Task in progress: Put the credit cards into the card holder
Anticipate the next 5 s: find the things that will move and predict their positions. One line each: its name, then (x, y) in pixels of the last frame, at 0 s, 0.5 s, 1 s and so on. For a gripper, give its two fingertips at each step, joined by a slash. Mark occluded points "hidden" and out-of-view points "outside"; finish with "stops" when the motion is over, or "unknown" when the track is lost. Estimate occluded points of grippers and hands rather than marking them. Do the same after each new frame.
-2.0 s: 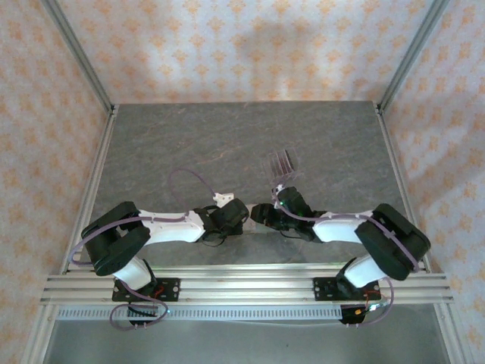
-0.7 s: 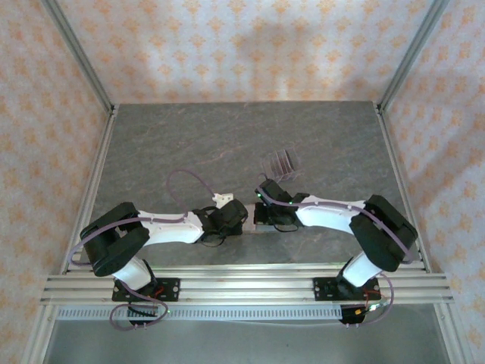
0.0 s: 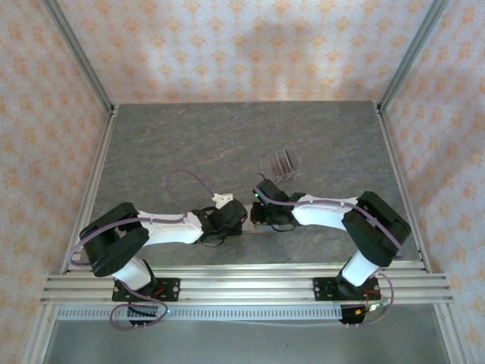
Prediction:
robot's left gripper: (233, 223)/(237, 223) (233, 223)/(237, 223) (233, 223)/(237, 223) (233, 223)/(237, 223) (233, 223)/(237, 223) (233, 223)/(237, 223) (233, 223)/(237, 223) (230, 224)/(236, 223) (217, 228)/(230, 228) (225, 220)/(240, 220) (230, 218)/(242, 218)
robot's right gripper: (254, 217)/(257, 217) (253, 214)/(260, 215) (260, 203)/(268, 203) (263, 209)/(271, 208) (263, 208)/(264, 208) (259, 204)/(259, 204) (238, 205)/(247, 206) (232, 204)/(243, 206) (243, 188)/(248, 189) (246, 214)/(247, 214) (267, 174)/(275, 176)

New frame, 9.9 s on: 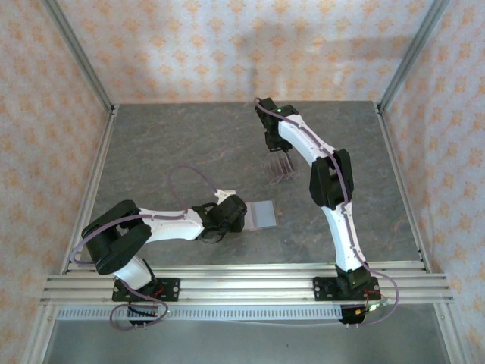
black credit card: (289, 160) (289, 160) (289, 160) (289, 160) (289, 158) (289, 159) (288, 159) (284, 162) (271, 186) (262, 206) (258, 210)
robot's right gripper: (282, 147)/(286, 146) (283, 147)/(285, 147) (285, 147)/(285, 147) (286, 146)/(286, 146) (287, 139)/(287, 139) (289, 145)/(289, 145) (288, 146)/(288, 146) (292, 136)/(292, 136) (276, 153)/(276, 153) (262, 188)/(262, 188) (258, 190)/(258, 190)

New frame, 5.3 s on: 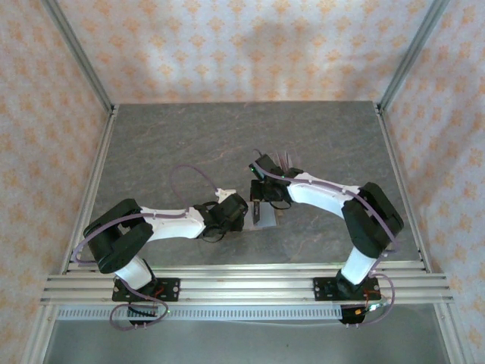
robot's right gripper: (258, 194)/(258, 194) (252, 194)/(258, 195) (256, 203)/(259, 203) (260, 208)/(260, 208) (262, 205)/(262, 205) (264, 205)/(264, 205) (262, 201)/(262, 201) (261, 201)/(261, 201) (261, 202)/(261, 202) (260, 207)/(260, 207) (259, 211)/(259, 211)

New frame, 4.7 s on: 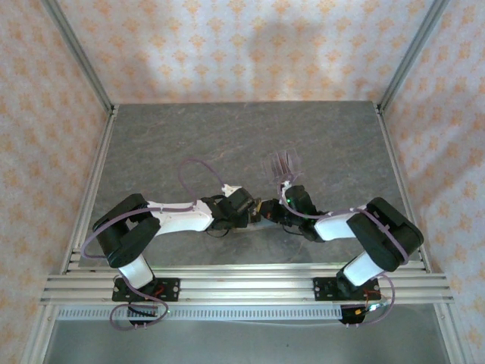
beige card holder with clear sleeves: (254, 216) (254, 216) (254, 216) (254, 216) (253, 216) (252, 216) (252, 217) (260, 218) (264, 218) (267, 217) (268, 217)
black credit card: (255, 210) (255, 212) (254, 213) (253, 213) (250, 213) (245, 214) (244, 217) (252, 219) (254, 219) (257, 218) (259, 218)
robot's left gripper: (234, 216)/(243, 217) (234, 216)/(243, 216) (234, 216)/(243, 216) (234, 216)/(242, 216) (234, 216)/(243, 216) (225, 217)/(234, 217) (225, 218)/(225, 218) (227, 218)/(227, 218) (236, 221)/(236, 221) (242, 220)/(242, 220) (244, 219)/(244, 219)
robot's right gripper: (259, 208)/(259, 208) (259, 212)/(259, 212) (256, 211)/(256, 211) (255, 212)/(255, 212) (249, 213)/(249, 213) (246, 213)/(246, 213) (247, 213)/(250, 214) (253, 214)/(260, 216) (256, 212)/(265, 213) (262, 211)/(263, 211) (265, 210)/(265, 210)

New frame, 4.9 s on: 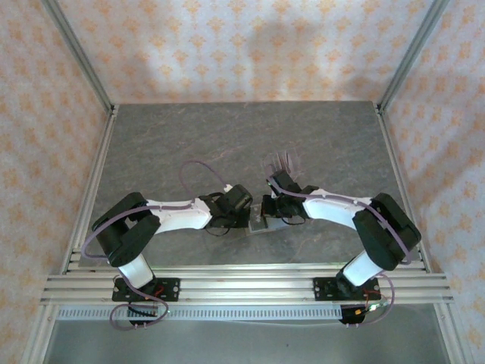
robot's right gripper: (264, 210)/(264, 210) (266, 209)/(266, 209) (269, 210)/(269, 210) (266, 212)/(266, 212) (267, 212)/(267, 212) (282, 199)/(298, 200) (287, 206)/(301, 205) (291, 177)/(301, 178) (289, 159)/(296, 160) (288, 159)/(293, 159) (281, 193)/(290, 193)

